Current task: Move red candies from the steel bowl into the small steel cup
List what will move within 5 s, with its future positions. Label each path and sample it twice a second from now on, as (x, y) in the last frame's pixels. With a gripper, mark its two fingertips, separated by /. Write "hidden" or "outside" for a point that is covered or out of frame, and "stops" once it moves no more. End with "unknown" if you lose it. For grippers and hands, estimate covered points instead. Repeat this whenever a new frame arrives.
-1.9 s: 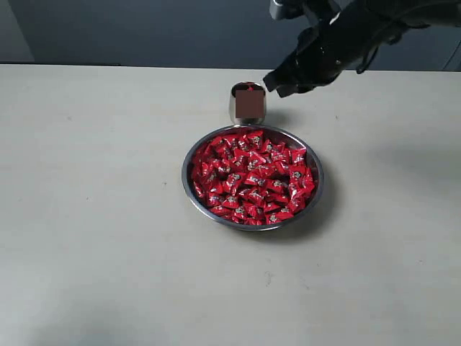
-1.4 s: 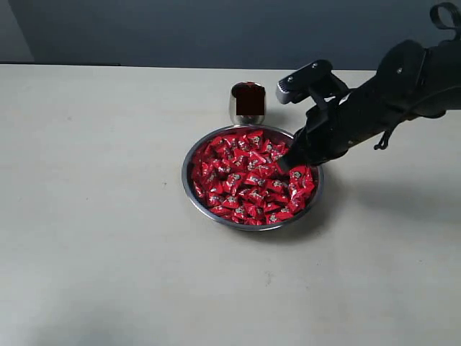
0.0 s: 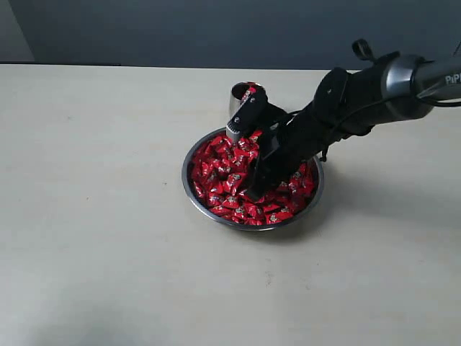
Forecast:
red wrapped candy: hidden hidden hidden (251, 76) (251, 95) (250, 94) (249, 94) (249, 94) (249, 94) (249, 94) hidden
robot's right gripper: (246, 186)/(258, 168) (246, 162)/(251, 155) (245, 86)/(253, 80) (232, 72)/(239, 68) (236, 91)/(243, 87) (238, 89)/(245, 85) (233, 75)/(249, 66) (230, 63)/(246, 54) (248, 84)/(267, 75) (250, 159)/(266, 144) (229, 166)/(247, 149)

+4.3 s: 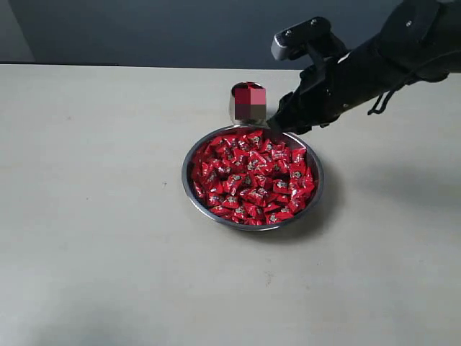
red wrapped candy: (226, 166) (226, 166) (226, 166) hidden hidden hidden (244, 94) (244, 94) (243, 94) hidden hidden
robot's right gripper: (271, 126)/(289, 115) (236, 174)/(254, 156) (219, 159)/(238, 143) (225, 160)/(229, 157) (222, 128)/(222, 128) (253, 57)/(253, 57) (247, 83)/(247, 83) (243, 87)/(254, 82) (233, 85)/(247, 80) (227, 162)/(238, 153) (227, 176)/(245, 162)

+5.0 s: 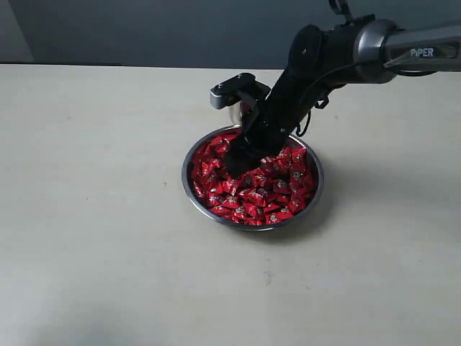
red wrapped candy: (212, 178) (212, 178) (210, 177) (220, 119) (250, 85) (253, 87) (249, 94) stops
robot's right gripper: (227, 176)/(245, 162) (198, 177)/(218, 163) (206, 173)/(209, 171) (214, 111)/(214, 111) (258, 68)/(258, 68) (252, 81)/(252, 81) (251, 92)/(252, 92) (242, 92)/(260, 85) (246, 59)/(255, 56) (249, 115)/(257, 111) (250, 153)/(265, 146)

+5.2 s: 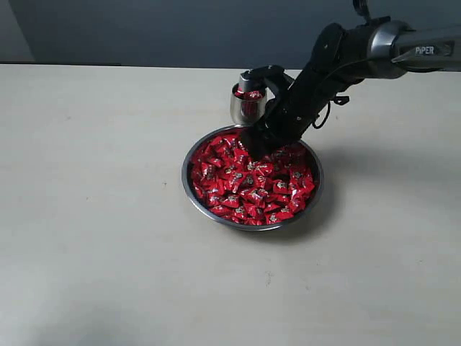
red wrapped candy: (257, 158) (251, 155) (248, 137) (246, 104) (245, 71) (250, 78) (255, 84) stops
robot's right gripper: (250, 157)/(264, 151) (256, 158)/(257, 158) (254, 139)/(254, 139) (252, 86)/(252, 86) (248, 59)/(248, 59) (257, 83)/(257, 83) (248, 94)/(265, 88) (249, 76)/(266, 70) (261, 144)/(277, 136) (210, 181)/(225, 166) (219, 188)/(237, 168)

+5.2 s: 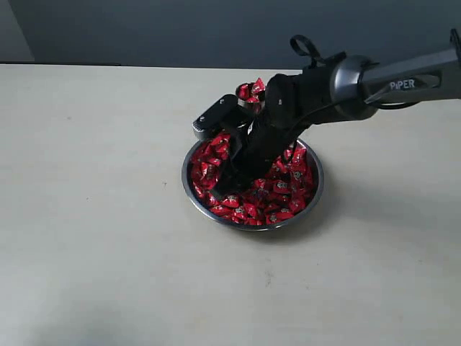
red wrapped candy: hidden (229, 165) hidden (248, 92) hidden hidden hidden (249, 93) stops
robot's right gripper: (223, 189)/(239, 172) (222, 153)/(229, 146) (254, 70)/(262, 66) (244, 86)/(252, 83) (244, 95)/(252, 92) (244, 96)/(252, 92) (239, 98)/(257, 90) (238, 77)/(258, 68) (243, 57)/(265, 49) (300, 79)/(300, 79) (386, 69)/(386, 69)

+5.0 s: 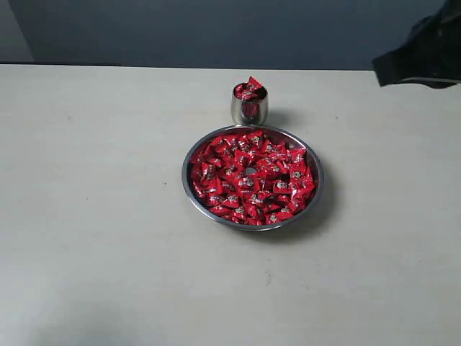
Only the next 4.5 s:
robot's right gripper: (386, 69)/(386, 69) outside outside outside outside outside outside outside stops

